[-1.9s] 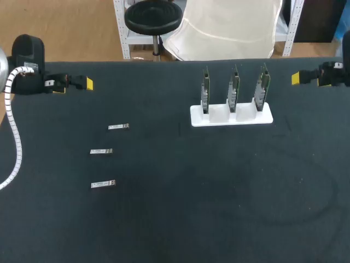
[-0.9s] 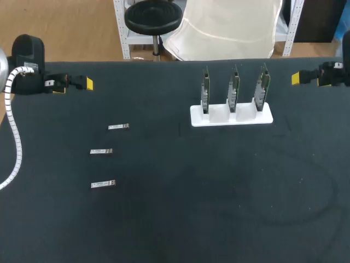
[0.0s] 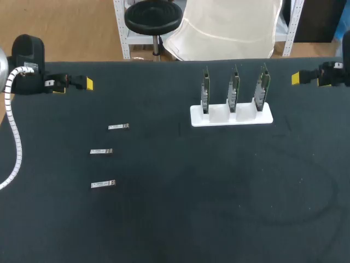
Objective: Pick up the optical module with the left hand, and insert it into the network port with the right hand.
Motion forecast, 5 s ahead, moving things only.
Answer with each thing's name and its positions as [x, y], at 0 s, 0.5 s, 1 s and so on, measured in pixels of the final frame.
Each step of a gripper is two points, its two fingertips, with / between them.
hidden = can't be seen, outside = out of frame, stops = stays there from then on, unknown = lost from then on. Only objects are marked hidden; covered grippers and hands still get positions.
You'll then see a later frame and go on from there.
robot's left gripper: [64, 90]/[90, 86] [70, 89]/[84, 87] [72, 89]/[82, 87] [67, 94]/[92, 104] [79, 94]/[93, 113] [90, 101]/[96, 119] [100, 109]/[104, 129] [108, 116]/[109, 138] [112, 117]/[113, 139] stops

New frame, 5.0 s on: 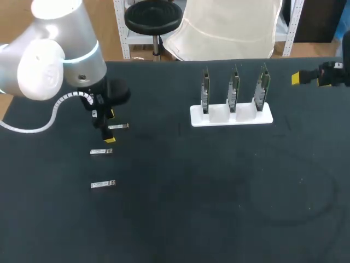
silver optical module: [119, 127] [119, 127] [117, 112] [115, 88] [121, 59] [141, 43] [160, 26] [182, 31] [200, 35] [204, 39] [212, 42]
robot's left gripper: [110, 119]/[111, 141] [110, 125]/[111, 133] [111, 123]/[112, 126] [107, 96]/[109, 98] [114, 58]/[117, 60] [132, 40]/[134, 42] [158, 36]/[159, 38] [181, 42]/[182, 44] [201, 47]/[202, 49] [204, 49]/[204, 51] [211, 51]/[212, 54]

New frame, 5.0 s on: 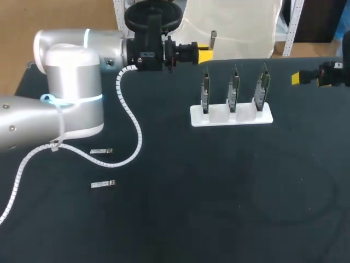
silver optical module: [212, 42] [211, 45] [211, 48] stops
robot's right gripper: [294, 81]/[318, 83] [294, 81]/[318, 83] [294, 81]/[318, 83] [294, 81]/[318, 81] [292, 63]/[312, 53] [264, 56]/[271, 39] [251, 59]/[245, 40] [238, 51]/[232, 32] [225, 49]/[218, 31] [214, 47]/[207, 30] [215, 48]/[208, 32]

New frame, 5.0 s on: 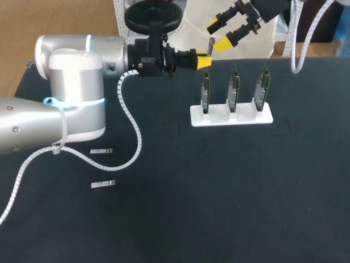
robot's left gripper: [209, 57]/[210, 60] [209, 57]/[210, 60] [209, 57]/[210, 60] [209, 57]/[210, 60] [209, 56]/[210, 60] [205, 52]/[210, 69] [193, 56]/[197, 76] [185, 65]/[190, 86] [186, 67]/[191, 87] stops
robot's right gripper: [215, 48]/[208, 32] [214, 52]/[208, 36] [212, 51]/[206, 34] [209, 46]/[207, 38] [208, 43]/[207, 40] [209, 42]/[208, 39] [210, 43]/[209, 40] [210, 44]/[209, 41] [211, 45]/[210, 42] [212, 45]/[211, 42] [211, 49]/[210, 46]

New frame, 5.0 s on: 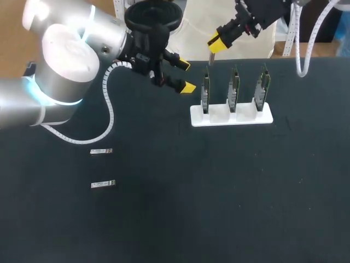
silver optical module: [212, 55] [208, 61] [207, 65] stops
robot's right gripper: [211, 49]/[210, 46] [206, 56]/[205, 53] [204, 60]/[204, 57] stops

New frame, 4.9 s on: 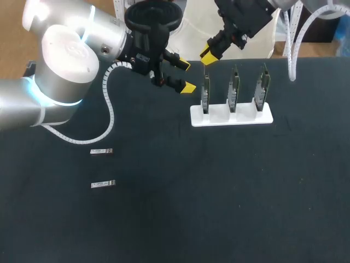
silver optical module: [207, 67] [207, 67] [207, 68] [207, 68] [208, 69] [208, 70] [207, 73] [206, 79] stops
robot's right gripper: [203, 61]/[202, 58] [203, 60]/[202, 57] [204, 62]/[203, 59] [204, 62]/[203, 59] [204, 61]/[203, 58] [204, 62]/[204, 59] [205, 65]/[204, 62] [208, 69]/[204, 53] [218, 64]/[212, 50] [211, 60]/[211, 58] [207, 64]/[207, 64]

